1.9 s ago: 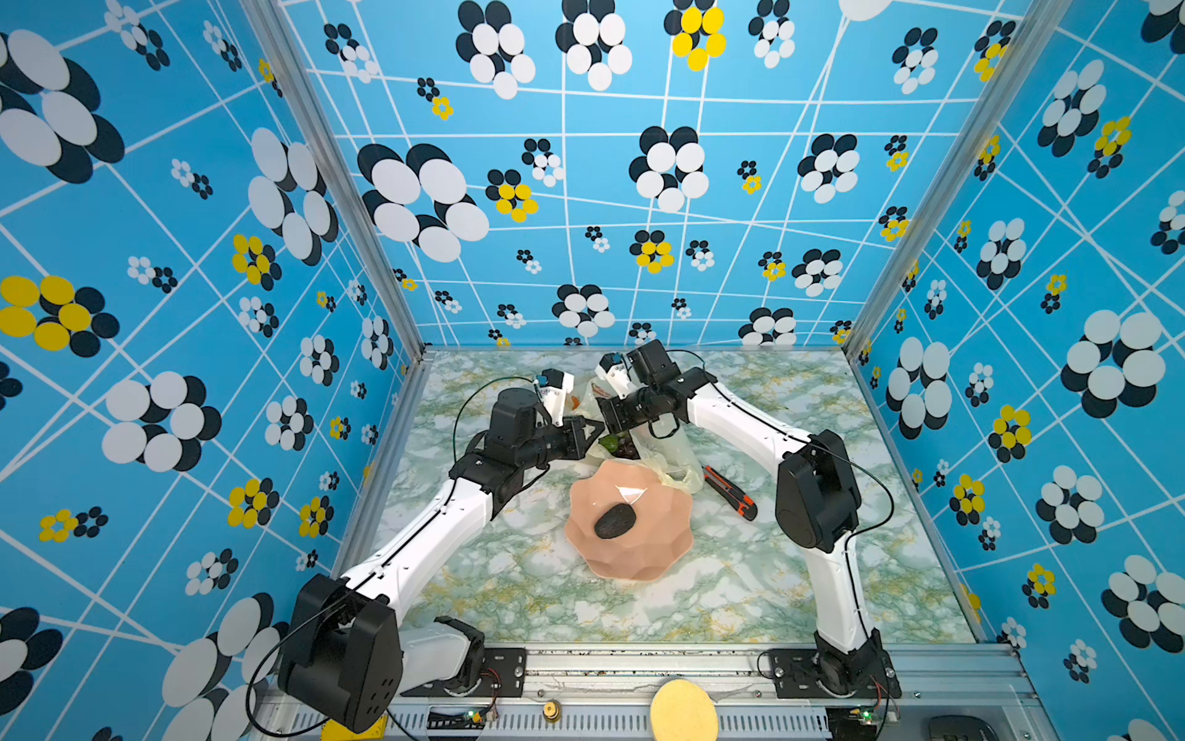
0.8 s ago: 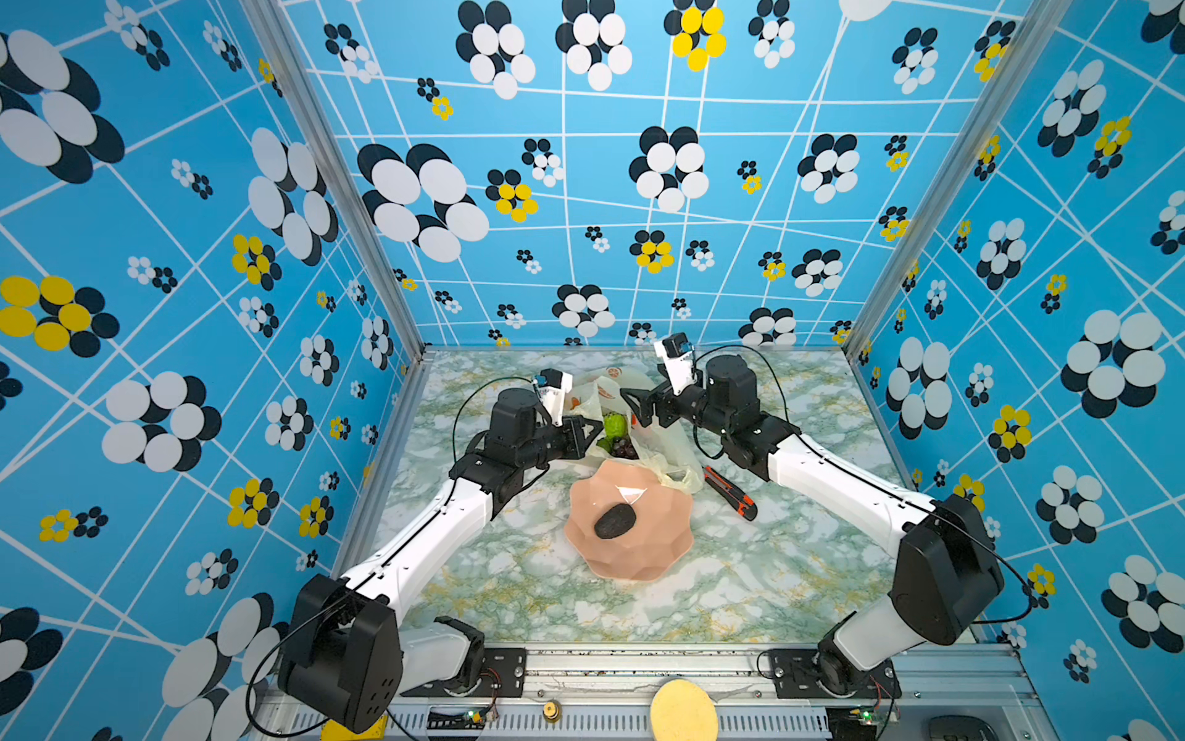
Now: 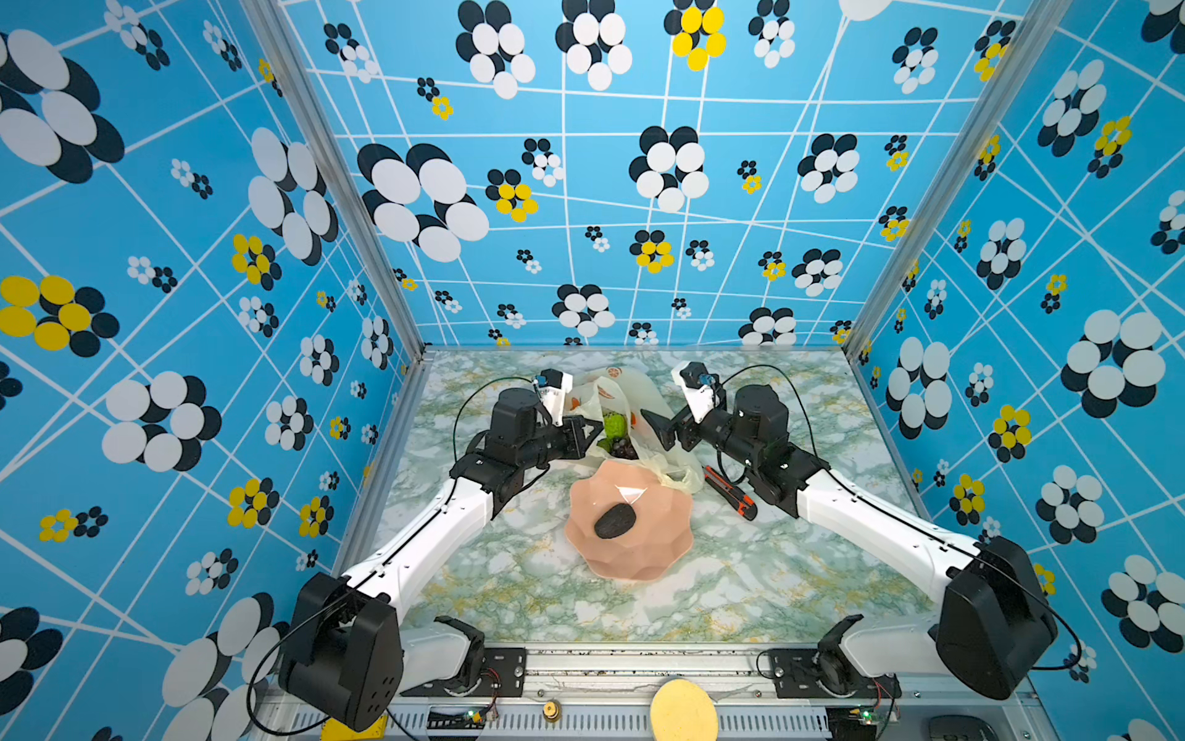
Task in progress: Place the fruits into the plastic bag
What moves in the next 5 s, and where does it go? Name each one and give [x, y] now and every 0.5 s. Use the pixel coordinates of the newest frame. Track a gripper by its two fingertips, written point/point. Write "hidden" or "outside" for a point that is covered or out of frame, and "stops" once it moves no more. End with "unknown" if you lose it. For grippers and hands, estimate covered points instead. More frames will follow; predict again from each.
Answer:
dark avocado: [615, 521] [615, 521] [615, 521] [615, 521] [615, 521] [618, 509] [632, 449] [637, 406] [630, 407] [618, 412] [612, 413]
robot's right gripper: [643, 411]/[679, 379] [640, 502]/[641, 449] [640, 551]/[626, 509] [624, 544]/[608, 504] [619, 539]/[608, 512] [617, 529]/[613, 507] [629, 459]/[635, 439] [640, 403]/[651, 397] [629, 396]/[639, 397] [615, 409]/[625, 410] [608, 413]/[619, 415]

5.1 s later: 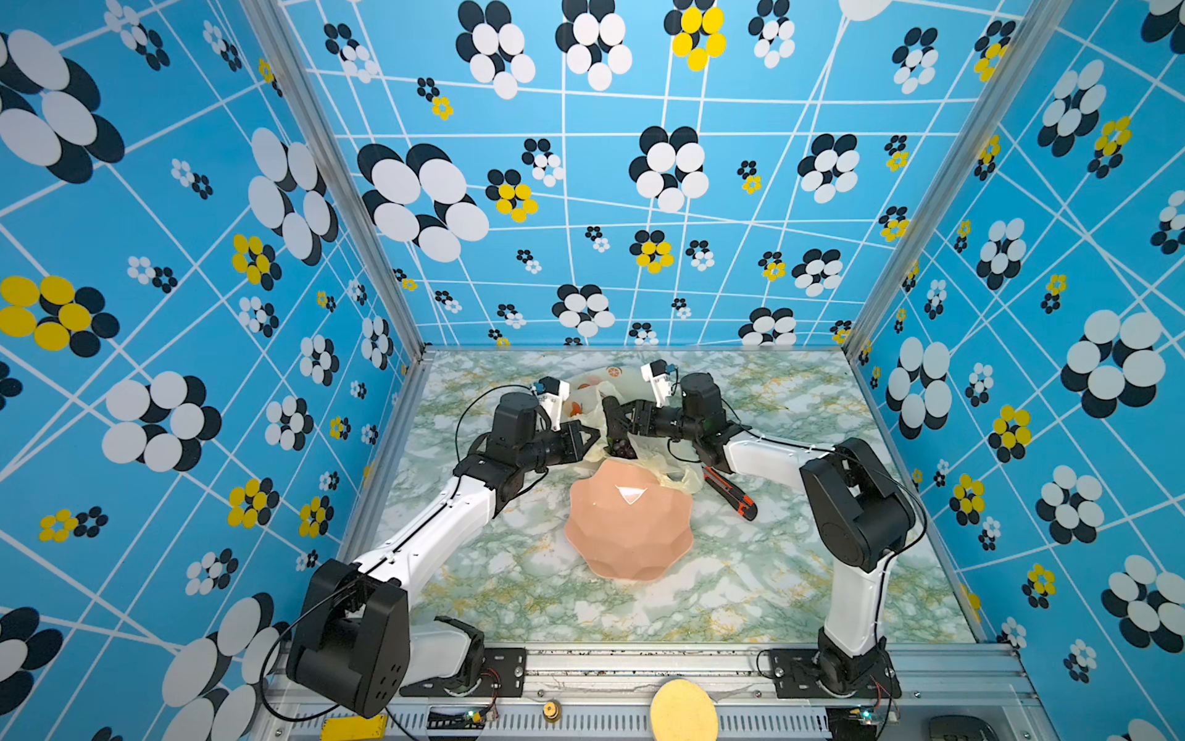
pale plastic bag: [631, 426] [631, 426] [631, 426] [631, 426] [631, 426] [628, 423] [608, 396] [620, 327] [624, 373] [627, 392] [628, 394]
robot's left gripper: [599, 433]/[600, 433] [598, 432]/[598, 432] [595, 431]/[595, 431] [595, 429]/[595, 428] [595, 431]/[596, 431] [596, 429]/[596, 428] [579, 384]/[579, 384] [555, 276]/[555, 275] [582, 314]/[582, 314] [571, 331]/[599, 317] [516, 345]/[556, 336]
robot's right gripper: [608, 412]/[619, 414] [605, 411]/[618, 412] [642, 455]/[664, 417] [658, 518]/[676, 478] [658, 515]/[673, 481] [657, 477]/[657, 477] [667, 357]/[667, 356] [674, 206]/[675, 206] [669, 266]/[669, 266] [672, 288]/[701, 288] [728, 317]/[771, 314]

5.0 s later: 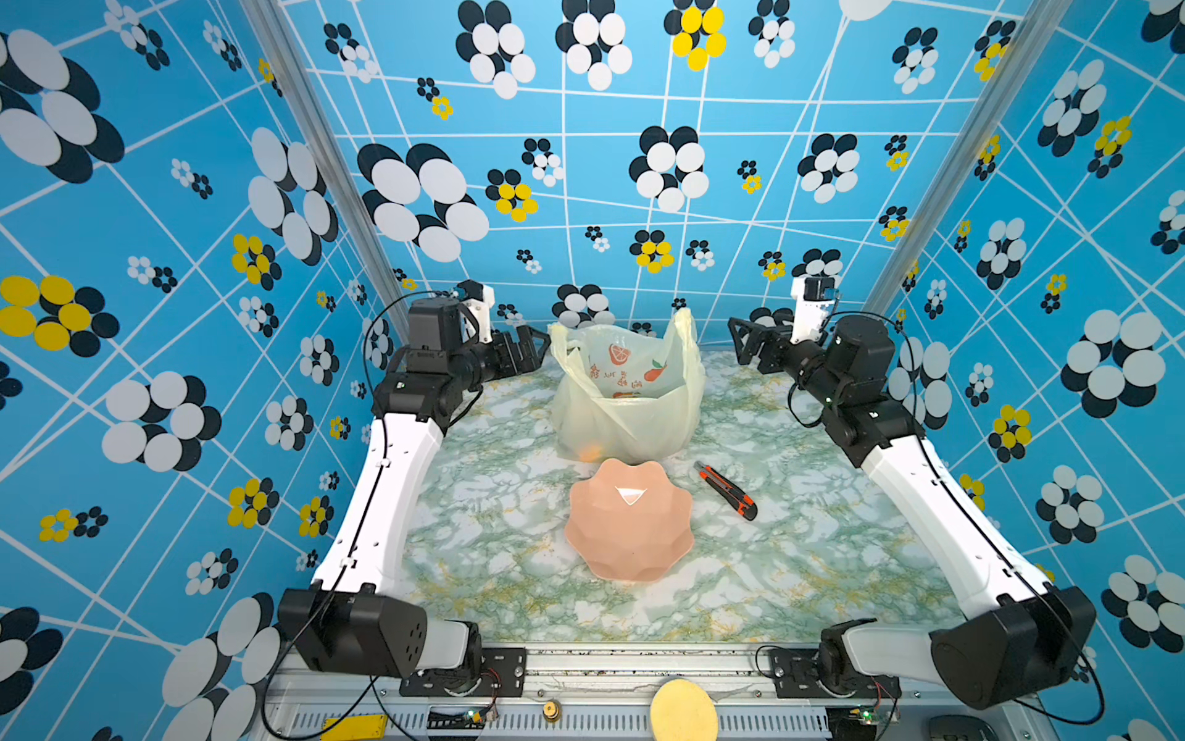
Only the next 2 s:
robot's left gripper: [510, 349]/[551, 341] [463, 454]/[506, 438] [453, 443]/[497, 432] [457, 444]/[501, 438] [465, 446]/[508, 443]
robot's right gripper: [733, 322]/[776, 319] [767, 408]/[812, 411] [762, 446]/[805, 447] [770, 453]/[815, 457] [772, 442]/[817, 446]

